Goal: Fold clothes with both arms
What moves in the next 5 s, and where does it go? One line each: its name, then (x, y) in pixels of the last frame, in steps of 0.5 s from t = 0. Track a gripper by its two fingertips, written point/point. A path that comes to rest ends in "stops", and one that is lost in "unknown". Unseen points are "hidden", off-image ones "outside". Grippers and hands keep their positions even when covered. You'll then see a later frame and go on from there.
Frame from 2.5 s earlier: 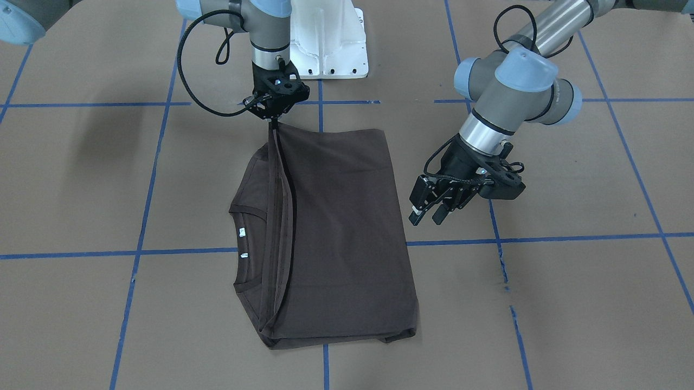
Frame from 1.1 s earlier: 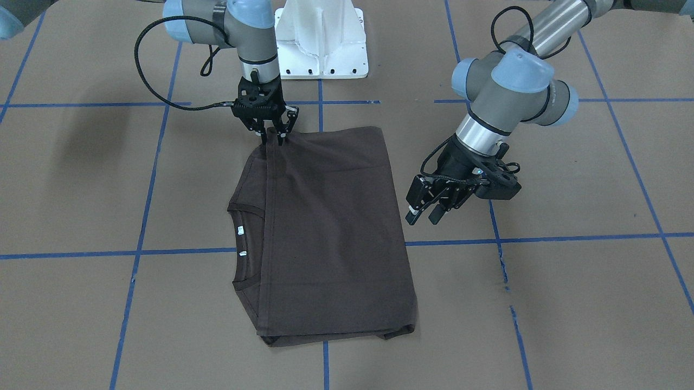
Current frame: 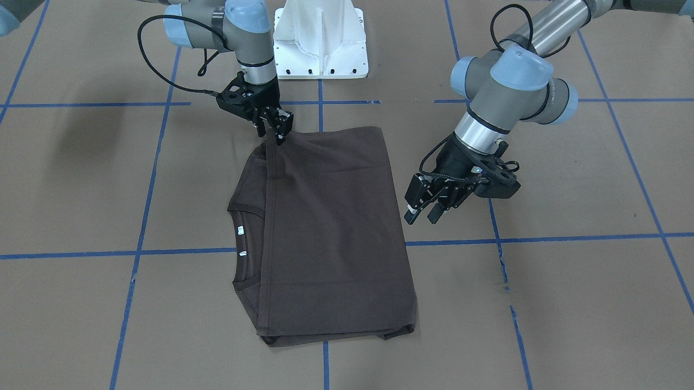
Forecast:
robot's left gripper: (430, 223)/(408, 223) (431, 223)/(409, 224) (432, 224)/(410, 224) (433, 223)/(411, 224) (433, 222)/(411, 222) (418, 206)/(398, 206) (392, 161)/(374, 163) (384, 129)/(369, 133) (379, 122)/(364, 126) stops
robot's right gripper: (280, 144)/(263, 137) (278, 144)/(265, 138) (276, 144)/(267, 140) (271, 143)/(271, 143) (270, 143)/(270, 143) (266, 136)/(266, 136) (264, 131)/(263, 131) stops

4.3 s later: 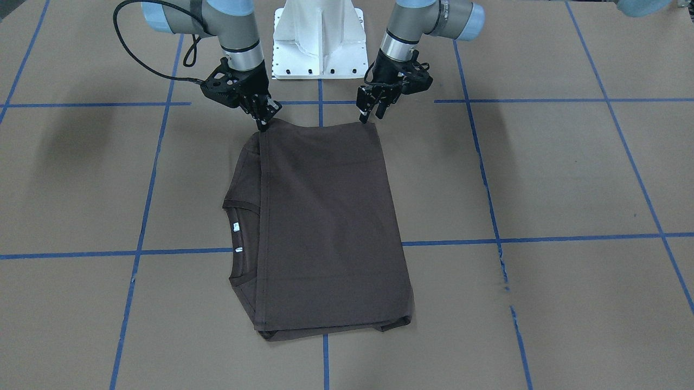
dark brown T-shirt: (320, 231) (320, 231) (320, 231) (320, 231) (320, 231) (320, 231) (320, 231) (320, 231) (320, 231) (318, 224) (315, 210)

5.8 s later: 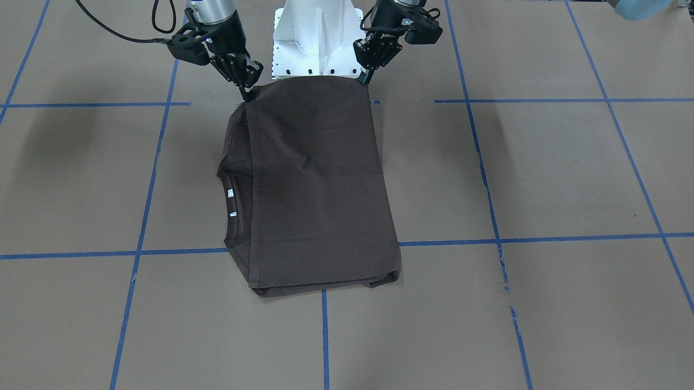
dark brown T-shirt: (310, 187) (312, 212) (314, 230) (316, 235) (314, 235) stops
robot's left gripper: (363, 86)/(363, 86) (381, 134)/(380, 134) (393, 189)/(392, 189) (401, 250)/(398, 251) (455, 279)/(419, 285) (513, 235)/(472, 231) (668, 223)/(617, 210) outside outside outside outside
robot's right gripper: (250, 101)/(250, 101) (250, 153)/(250, 153) (253, 208)/(253, 207) (262, 258)/(262, 258) (264, 307)/(234, 296) (171, 300)/(128, 291) (5, 298)/outside outside outside outside outside

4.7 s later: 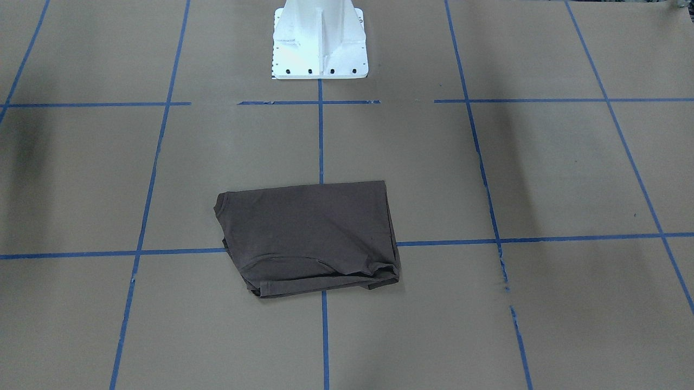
robot's left gripper: outside outside outside outside outside/(676, 132) outside/(671, 136) outside/(672, 142) outside/(674, 146) outside/(674, 147) outside/(682, 147) outside

